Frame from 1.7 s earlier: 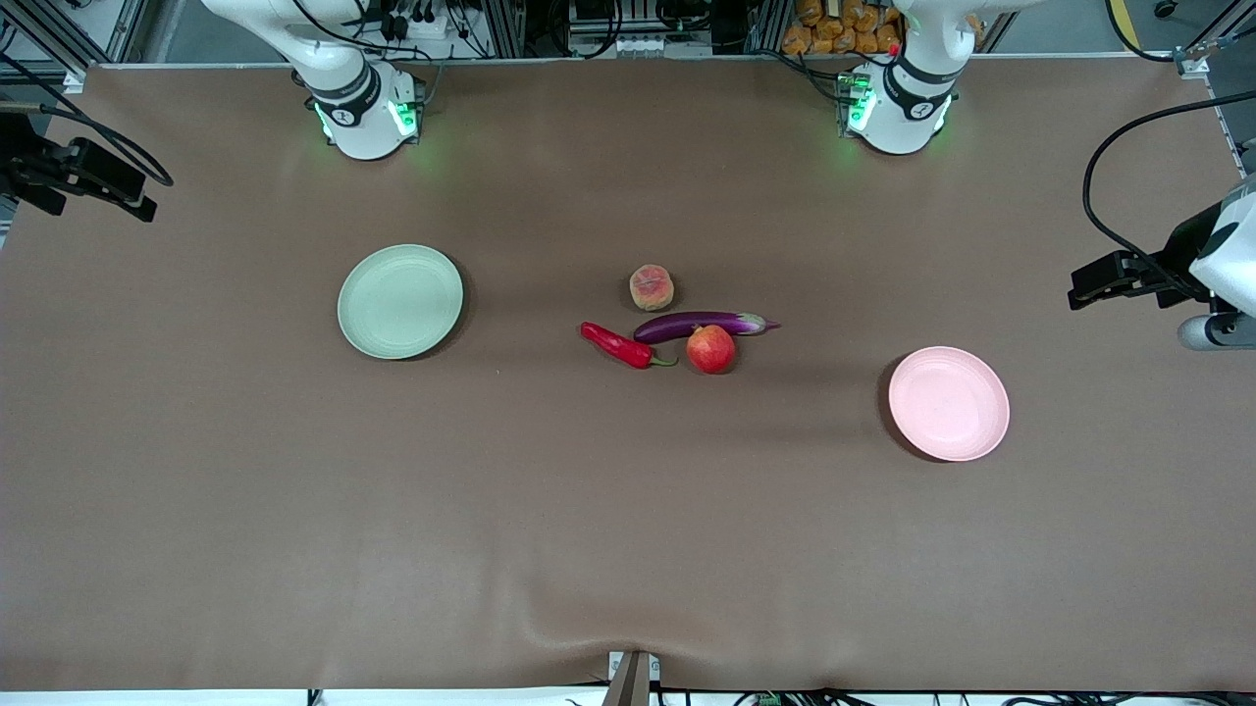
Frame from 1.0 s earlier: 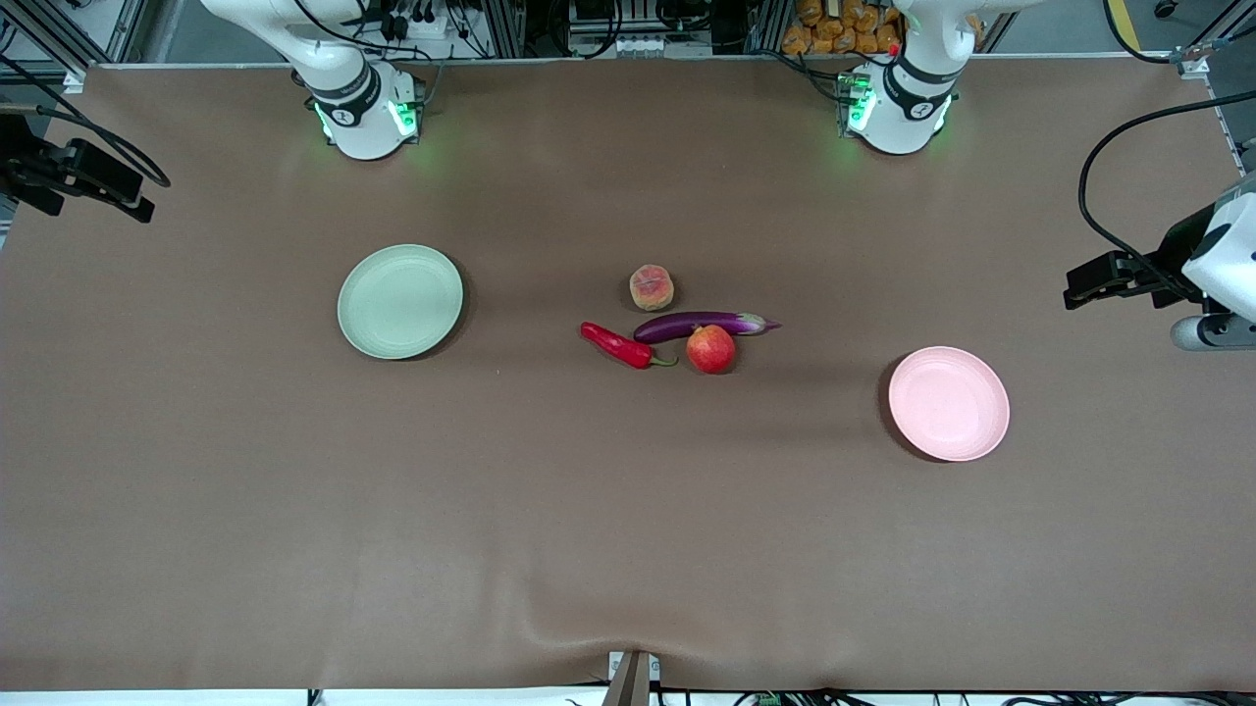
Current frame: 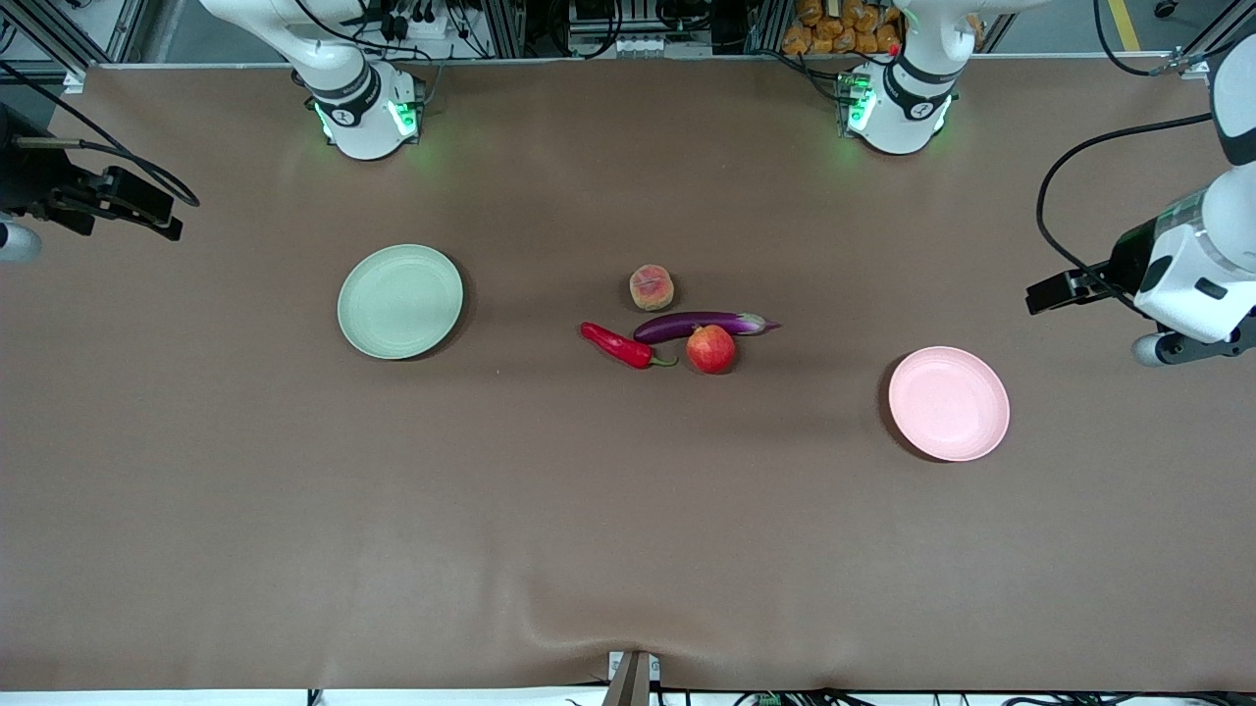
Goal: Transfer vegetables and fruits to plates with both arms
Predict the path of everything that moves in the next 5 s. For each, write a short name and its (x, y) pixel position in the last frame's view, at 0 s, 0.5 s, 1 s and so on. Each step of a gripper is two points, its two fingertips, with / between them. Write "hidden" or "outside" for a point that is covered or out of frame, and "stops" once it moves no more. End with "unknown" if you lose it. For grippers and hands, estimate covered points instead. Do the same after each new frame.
red chili pepper: (622, 347) (622, 347) (622, 347) (622, 347) (622, 347) (622, 347) (622, 347) (621, 350) (641, 379) (726, 390) (845, 383)
robot's left gripper: (1032, 308)/(1106, 290) (914, 326)/(978, 295) (712, 355)/(757, 313) (601, 347)/(632, 304) (603, 342)/(627, 300) (596, 366)/(621, 324) (605, 366)/(628, 324) (612, 359)/(621, 343) (614, 389)/(622, 372) (814, 487)/(816, 465) (1024, 514)/(1025, 493)
robot's right gripper: (96, 228)/(177, 232) (94, 229)/(174, 234) (108, 245)/(184, 252) (140, 276)/(212, 283) (148, 284)/(219, 291) (149, 285)/(219, 292) (158, 291)/(227, 298) (164, 296)/(232, 302) (180, 296)/(248, 300) (285, 287)/(347, 299) (448, 273)/(504, 294)

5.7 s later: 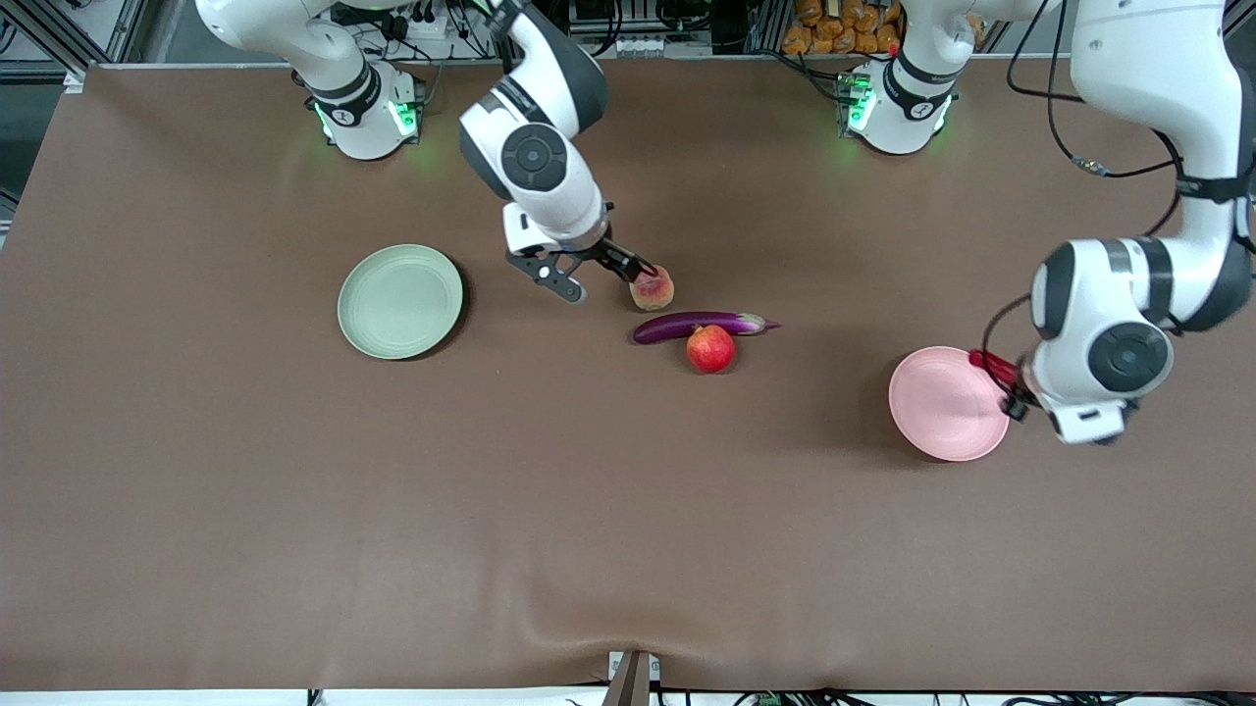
red chili pepper: (1007, 375) (965, 358) (958, 363) (956, 371) stops
peach: (652, 286) (652, 286) (650, 288) (642, 292) (583, 287) (458, 286) (354, 307) (336, 316) (348, 307) (363, 292) (377, 270)
purple eggplant: (701, 326) (701, 326) (701, 326) (701, 326) (701, 326) (701, 326) (701, 326) (701, 326) (701, 326) (702, 322) (711, 300)
robot's left gripper: (1014, 392)/(1023, 374) (965, 369)/(976, 353) (956, 377)/(969, 358) (955, 412)/(986, 368) (953, 420)/(983, 368) (811, 387)/(826, 332) (691, 346)/(690, 294) (655, 358)/(652, 310) (653, 352)/(651, 304) (661, 343)/(660, 304) (668, 317)/(667, 296)
robot's right gripper: (578, 246)/(623, 274) (615, 267)/(654, 296) (630, 269)/(667, 297) (635, 277)/(666, 299) (581, 270)/(616, 294) (409, 280)/(453, 295) (328, 305)/(369, 313) (313, 312)/(352, 317) (327, 301)/(364, 306) (331, 292)/(376, 300) (306, 303)/(354, 309)

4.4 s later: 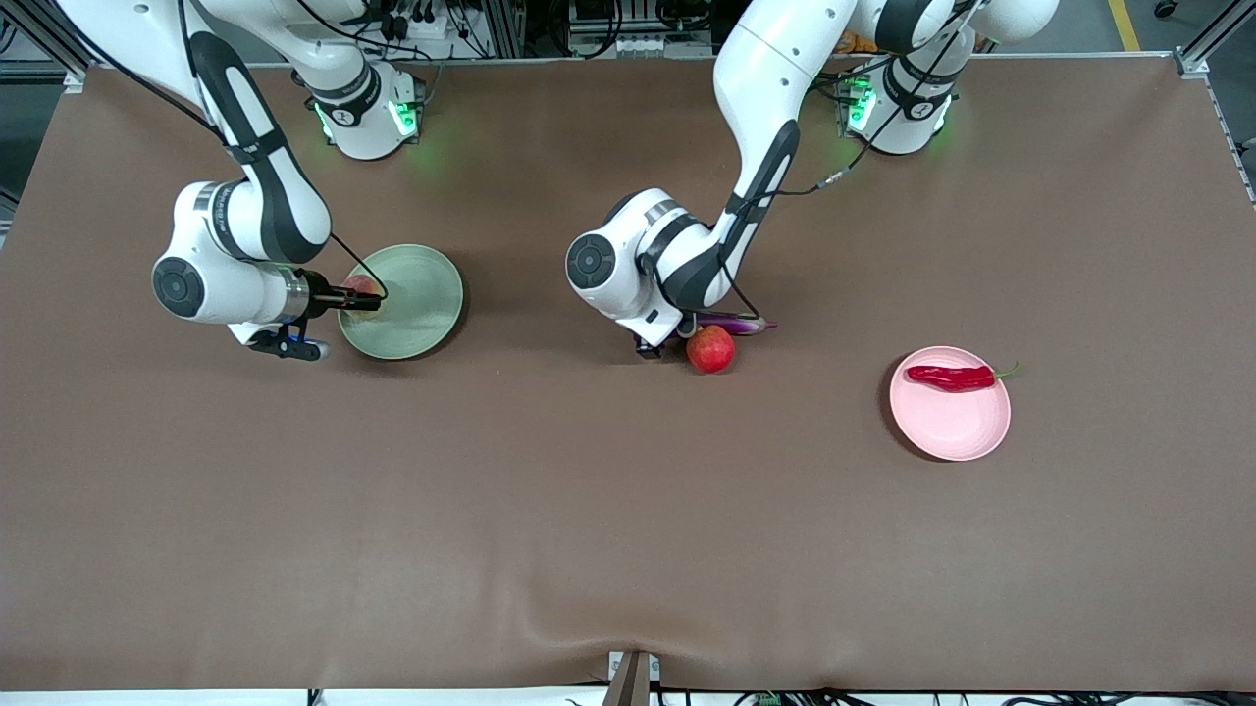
peach: (361, 296) (374, 274) (378, 269) (377, 271) (377, 271) (377, 271) (377, 271) (377, 271) (377, 271) (377, 271) hidden
purple eggplant: (701, 326) (709, 304) (760, 292) (888, 357) (938, 395) (945, 404) (958, 415) (953, 413) (939, 407) (928, 403) (926, 402)
red pomegranate: (710, 349) (710, 349) (710, 349) (710, 349) (710, 349) (710, 349) (711, 348) (713, 347) (674, 347) (574, 342) (445, 329)
robot's left gripper: (659, 346)/(657, 301) (666, 325)/(666, 304) (682, 252)/(688, 229) (822, 344)/(833, 323) (911, 378)/(921, 359) (899, 376)/(909, 357) (915, 384)/(924, 366) (909, 383)/(918, 364) (886, 397)/(910, 354) (885, 397)/(909, 353) (895, 398)/(919, 354)
robot's right gripper: (331, 293)/(375, 300) (312, 301)/(360, 307) (352, 298)/(401, 311) (523, 294)/(565, 323) (667, 285)/(698, 327) (696, 301)/(721, 342) (694, 326)/(714, 367) (700, 330)/(720, 368) (678, 341)/(699, 377) (546, 336)/(584, 366) (414, 324)/(455, 340)

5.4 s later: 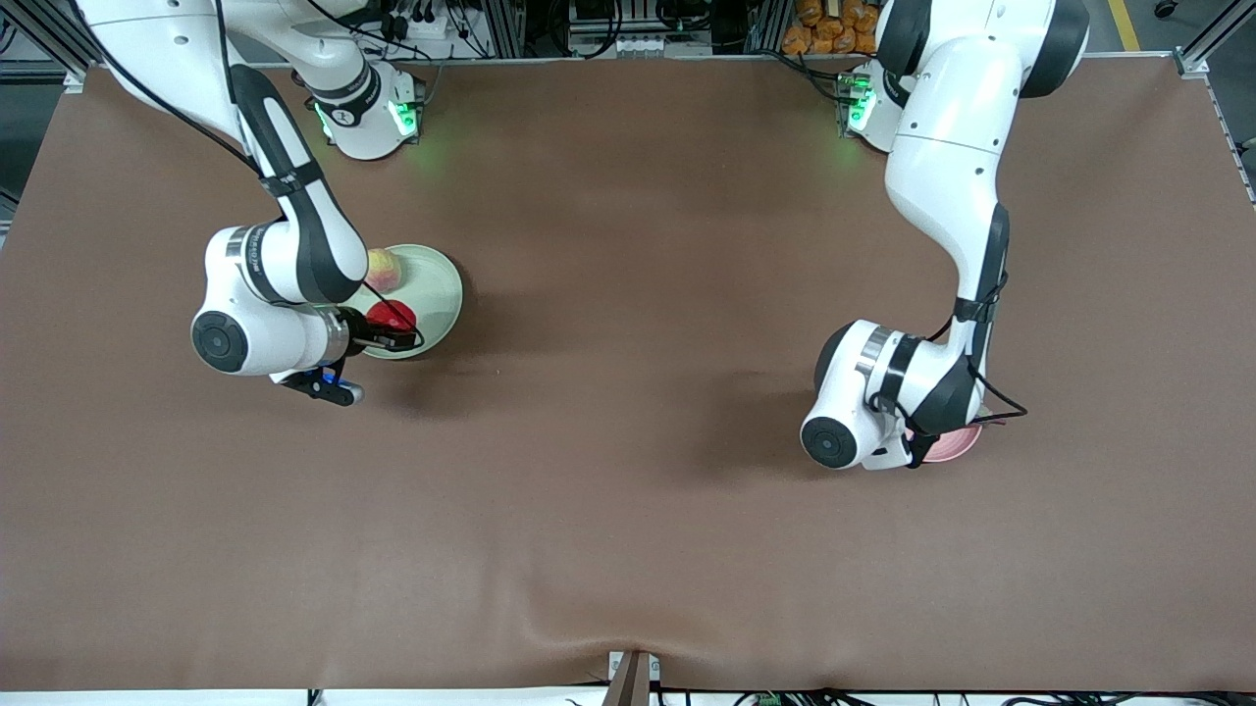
red pomegranate: (390, 324) (404, 325) (416, 324) stops
robot's left gripper: (893, 400)/(917, 355) (901, 408)/(925, 360) (942, 419)/(975, 367) (961, 392)/(1012, 348) (989, 352)/(1055, 319) (999, 284)/(1073, 272) (1026, 271)/(1108, 264) (1036, 260)/(1123, 254) (1022, 251)/(1106, 248) (1027, 249)/(1112, 246) (1026, 226)/(1112, 229)
robot's right gripper: (370, 322)/(410, 334) (371, 314)/(417, 328) (321, 326)/(379, 335) (193, 318)/(263, 327) (127, 244)/(203, 253) (96, 248)/(174, 262) (38, 241)/(116, 260) (26, 221)/(103, 243) (29, 222)/(106, 244) (21, 224)/(100, 247) (11, 233)/(96, 248)

